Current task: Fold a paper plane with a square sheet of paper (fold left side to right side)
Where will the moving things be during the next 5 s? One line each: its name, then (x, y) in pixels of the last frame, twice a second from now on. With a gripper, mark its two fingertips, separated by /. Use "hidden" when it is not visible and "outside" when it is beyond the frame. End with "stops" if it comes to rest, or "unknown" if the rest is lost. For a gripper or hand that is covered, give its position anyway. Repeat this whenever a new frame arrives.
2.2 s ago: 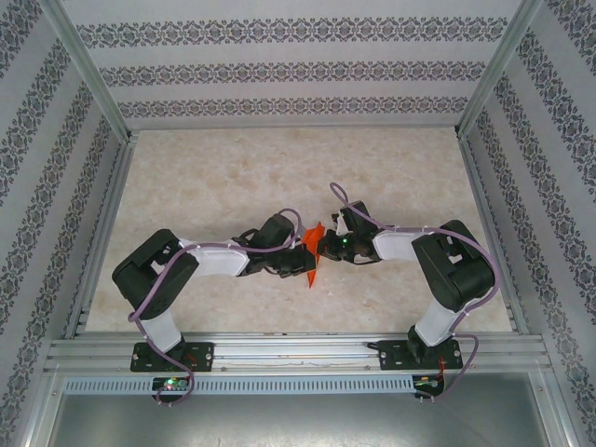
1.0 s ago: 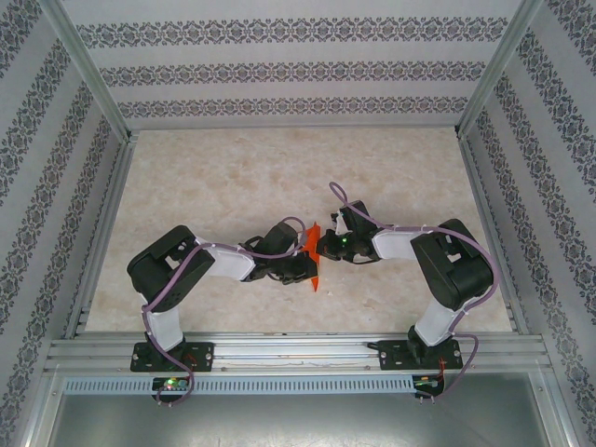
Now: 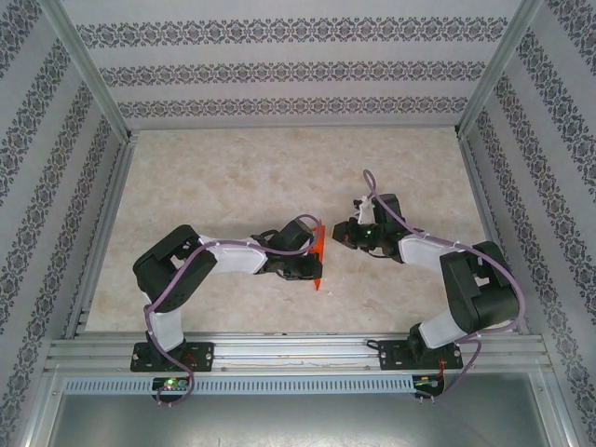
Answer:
robot's left gripper: (318, 276)/(320, 276) (312, 281)/(314, 281) (312, 281)/(313, 281) (311, 282)/(312, 282) (311, 282)/(312, 282) (310, 282)/(311, 282) (309, 283)/(310, 283) (308, 283)/(309, 283) (308, 283)/(309, 283) (301, 280)/(306, 280) (309, 277)/(312, 276)
robot's right gripper: (330, 235)/(330, 235) (317, 249)/(317, 249) (312, 247)/(312, 247) (314, 249)/(314, 249) (318, 244)/(318, 244) (325, 233)/(325, 233) (335, 220)/(335, 220) (320, 240)/(320, 240) (311, 249)/(311, 249) stops

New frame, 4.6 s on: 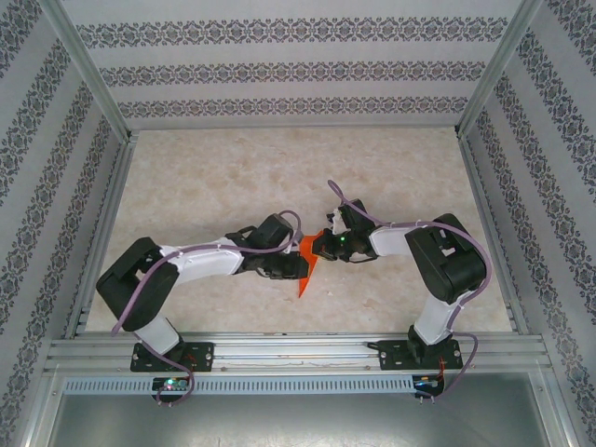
robot's left gripper: (302, 275)/(307, 275) (308, 281)/(311, 280) (308, 286)/(311, 285) (306, 291)/(309, 290) (308, 292)/(310, 291) (310, 293)/(313, 292) (312, 295)/(315, 295) (310, 298)/(313, 297) (310, 304)/(313, 303) (307, 286)/(310, 285) (312, 280)/(315, 279)

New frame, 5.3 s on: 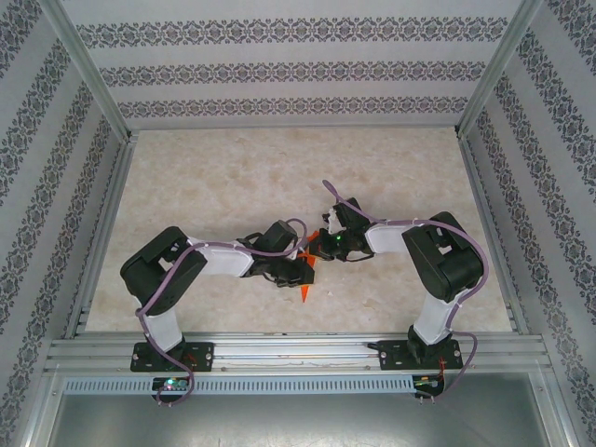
robot's left gripper: (312, 283)/(314, 283) (312, 285)/(313, 285) (311, 286)/(312, 285) (309, 286)/(310, 286) (319, 269)/(320, 269) (313, 275)/(315, 275) (313, 277)/(314, 277) (314, 290)/(316, 290) (317, 298)/(318, 298) (314, 306)/(316, 306) (284, 257)/(292, 256)
robot's right gripper: (309, 254)/(309, 254) (311, 253)/(311, 253) (310, 240)/(310, 240) (313, 243)/(313, 243) (313, 243)/(313, 243) (314, 243)/(314, 243) (314, 243)/(314, 243) (314, 244)/(314, 244) (314, 246)/(314, 246) (314, 244)/(314, 244) (312, 221)/(318, 223)

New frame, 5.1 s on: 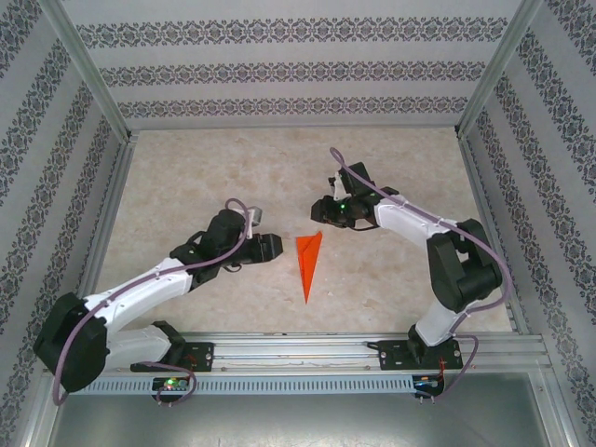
orange paper plane: (308, 259) (308, 259) (308, 259) (308, 259) (308, 259) (308, 259) (308, 260) (302, 257) (285, 249) (269, 241) (273, 243)
robot's left gripper: (272, 247)/(283, 246) (247, 233)/(269, 231) (241, 236)/(269, 233) (235, 236)/(264, 232) (233, 235)/(261, 231) (232, 235)/(261, 232) (232, 236)/(260, 233) (228, 236)/(257, 233) (220, 230)/(249, 226) (216, 234)/(246, 229) (214, 236)/(244, 231)
robot's right gripper: (314, 217)/(322, 219) (327, 225)/(357, 229) (337, 231)/(368, 238) (318, 251)/(352, 253) (297, 257)/(329, 254) (301, 255)/(325, 253) (310, 254)/(324, 253) (319, 254)/(319, 254) (326, 233)/(326, 233) (279, 234)/(279, 234) (284, 239)/(284, 239)

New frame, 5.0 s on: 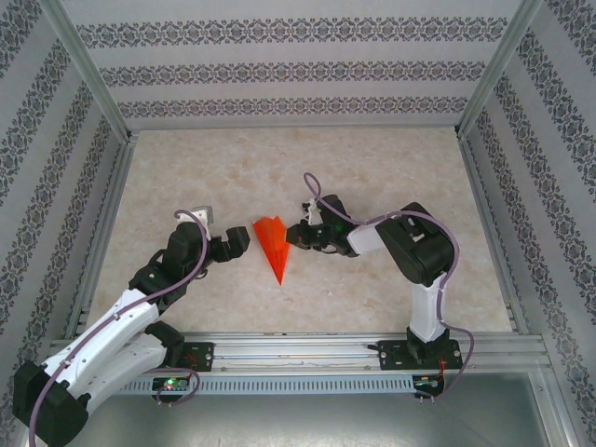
orange paper plane: (273, 243) (286, 244) (290, 245) (290, 245) (290, 245) (290, 245) (290, 246) (290, 248) (289, 249) (304, 210) (315, 188)
robot's left gripper: (214, 236)/(244, 231) (214, 237)/(244, 232) (214, 237)/(245, 233) (213, 237)/(243, 232) (211, 236)/(241, 231) (210, 235)/(240, 230) (209, 237)/(240, 232) (209, 237)/(239, 232) (208, 238)/(238, 233) (205, 239)/(235, 234) (205, 244)/(235, 239)
robot's right gripper: (284, 239)/(284, 239) (296, 239)/(296, 239) (299, 238)/(306, 241) (301, 238)/(314, 239) (289, 256)/(302, 256) (286, 257)/(296, 257) (287, 260)/(294, 260) (288, 263)/(293, 262) (288, 263)/(290, 263) (300, 238)/(300, 238) (316, 204)/(316, 204)

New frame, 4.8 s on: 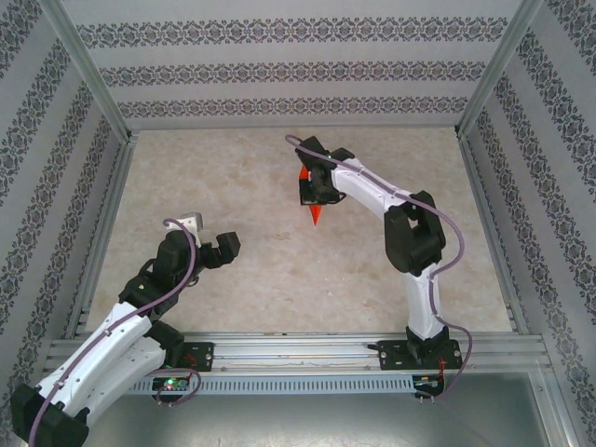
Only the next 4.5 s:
robot's right gripper: (313, 202)/(313, 202) (319, 204)/(319, 204) (320, 210)/(320, 210) (319, 209)/(319, 209) (316, 211)/(321, 211) (316, 211)/(325, 210) (317, 211)/(326, 210) (317, 209)/(327, 209) (316, 201)/(333, 200) (323, 197)/(357, 195)

